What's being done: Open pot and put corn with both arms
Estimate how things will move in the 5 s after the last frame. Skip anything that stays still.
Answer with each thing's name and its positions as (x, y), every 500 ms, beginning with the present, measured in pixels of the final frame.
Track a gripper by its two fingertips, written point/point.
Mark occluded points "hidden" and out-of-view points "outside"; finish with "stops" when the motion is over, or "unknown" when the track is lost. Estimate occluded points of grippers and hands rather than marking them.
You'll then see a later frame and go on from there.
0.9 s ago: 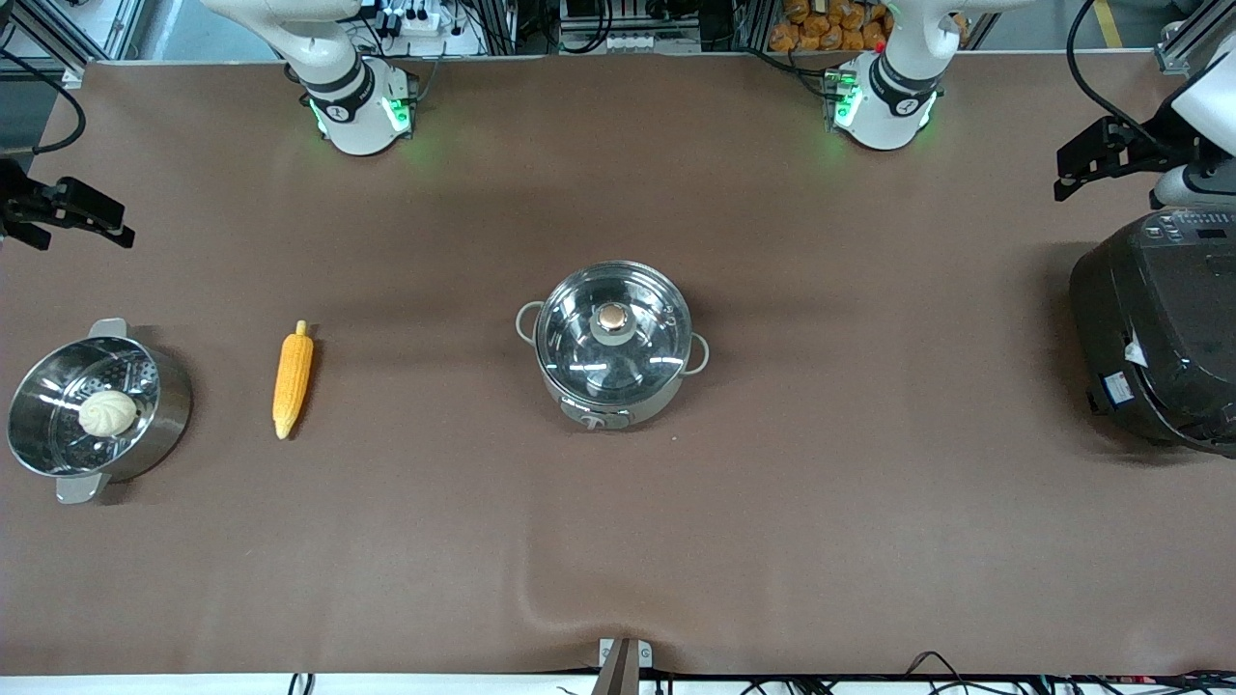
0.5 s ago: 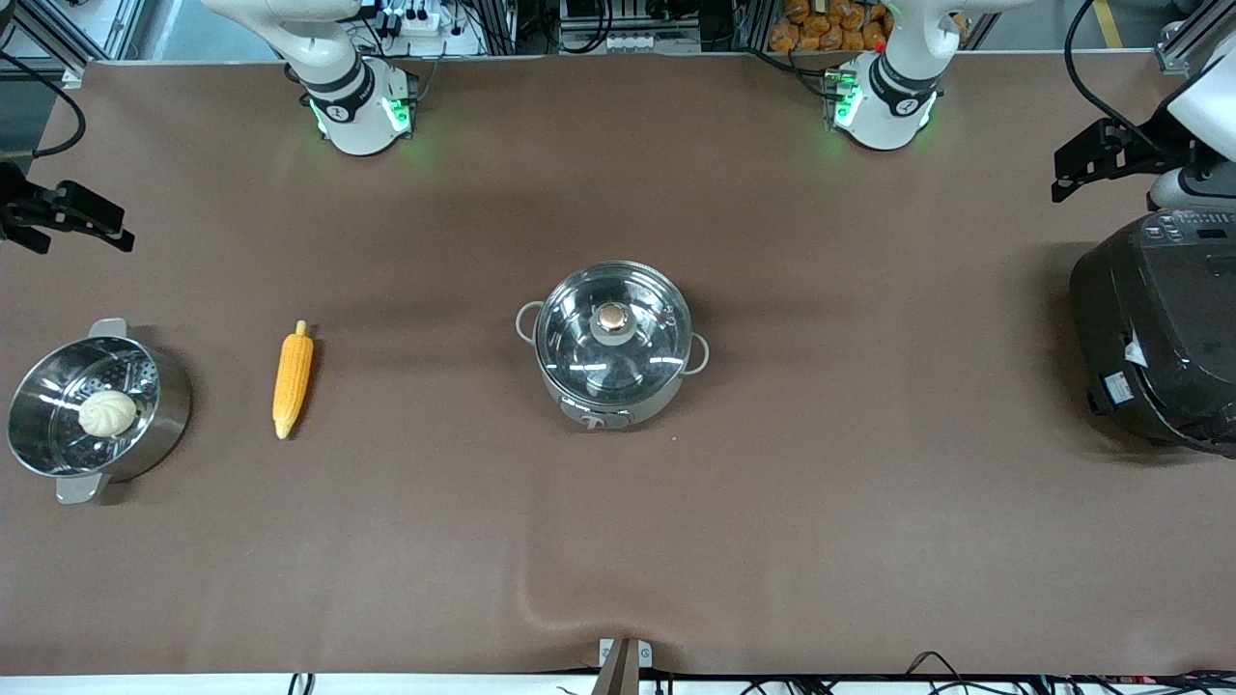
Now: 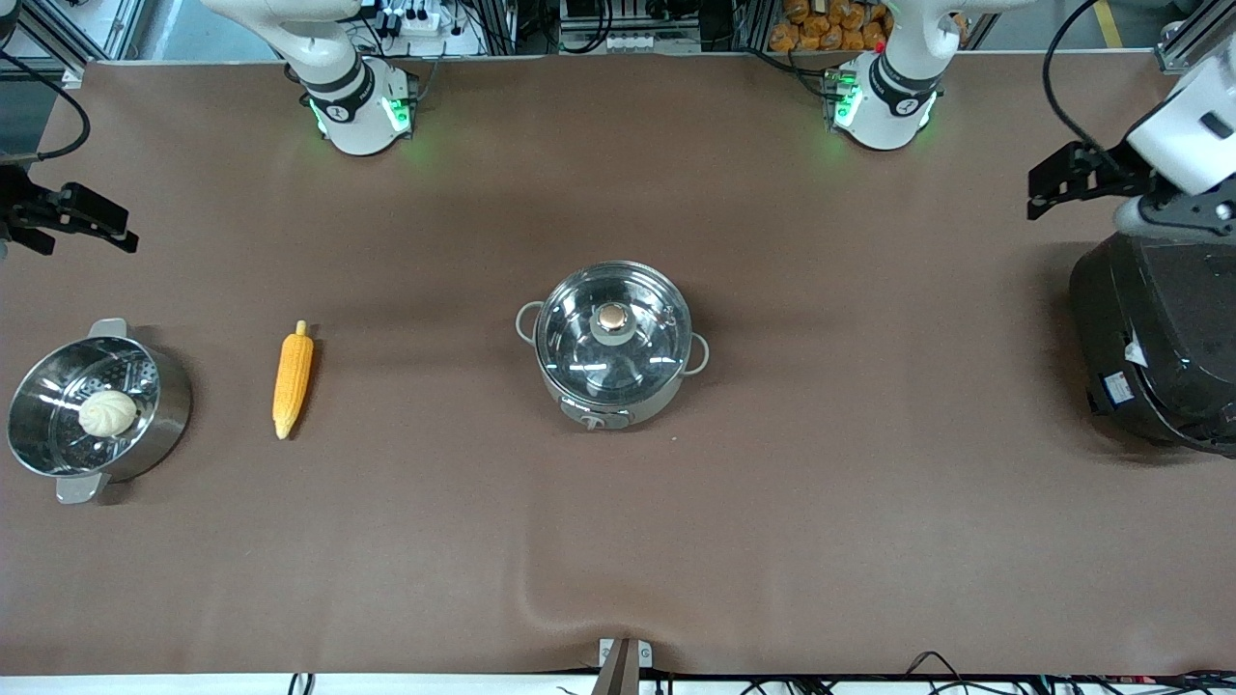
yellow corn cob: (294, 380) (294, 380) (294, 380) (294, 380) (293, 381) (305, 380) (371, 372) (471, 352) (577, 335) (611, 338) (611, 340)
glass pot lid with knob: (612, 332) (612, 332) (612, 332) (612, 332) (612, 332) (627, 336) (701, 357) (796, 390) (878, 415) (875, 419) (857, 420)
robot's left gripper: (1031, 215)/(1117, 224) (887, 274)/(962, 281) (691, 320)/(756, 315) (584, 334)/(643, 327) (574, 327)/(631, 322) (596, 326)/(627, 323) (626, 323)/(659, 316) (823, 400)/(854, 385) (911, 427)/(941, 414) (869, 415)/(895, 406) (852, 424)/(893, 412)
robot's right gripper: (56, 248)/(133, 246) (92, 288)/(165, 285) (190, 345)/(250, 341) (246, 378)/(298, 373) (270, 384)/(306, 380) (277, 382)/(295, 380) (310, 388)/(329, 384) (496, 330)/(517, 328) (595, 307)/(615, 306) (584, 325)/(630, 323) (474, 352)/(535, 360)

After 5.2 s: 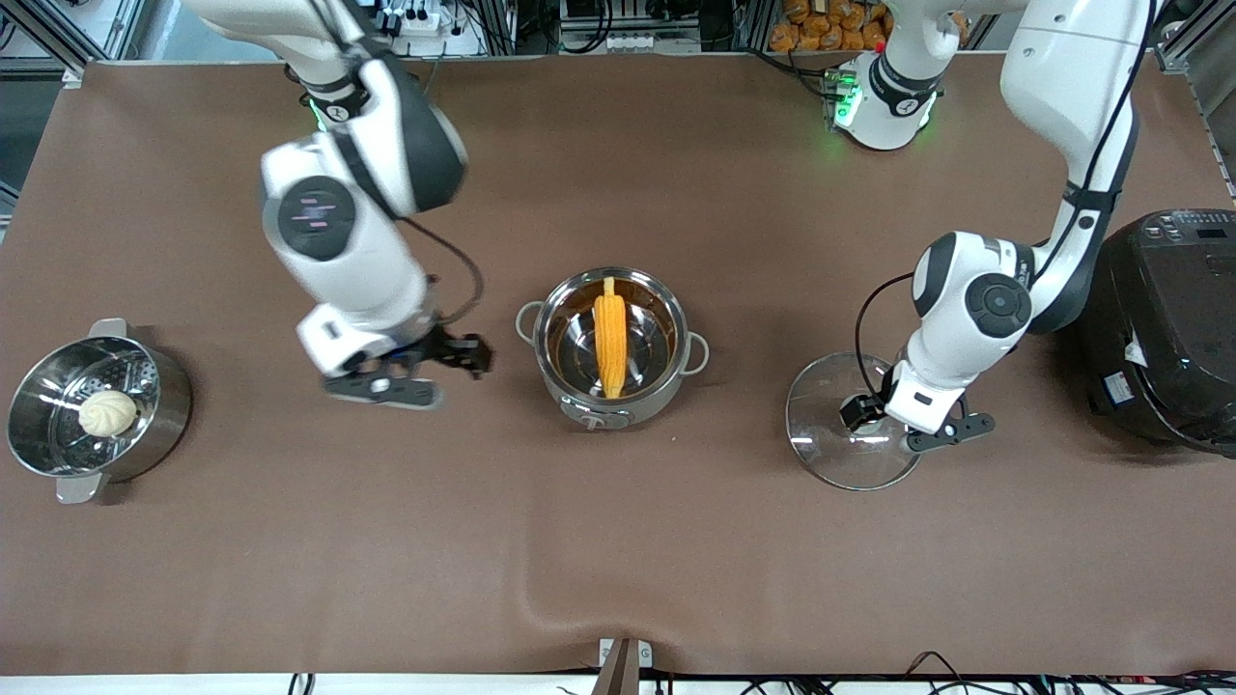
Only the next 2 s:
robot's left gripper: (853, 427)/(903, 413) (901, 393)/(961, 379) (966, 293)/(1044, 282) (1025, 219)/(1112, 222) (1027, 199)/(1112, 203)
robot's right gripper: (411, 365)/(475, 373) (176, 317)/(249, 321) (42, 236)/(124, 242) (32, 218)/(115, 223) (48, 236)/(130, 240)

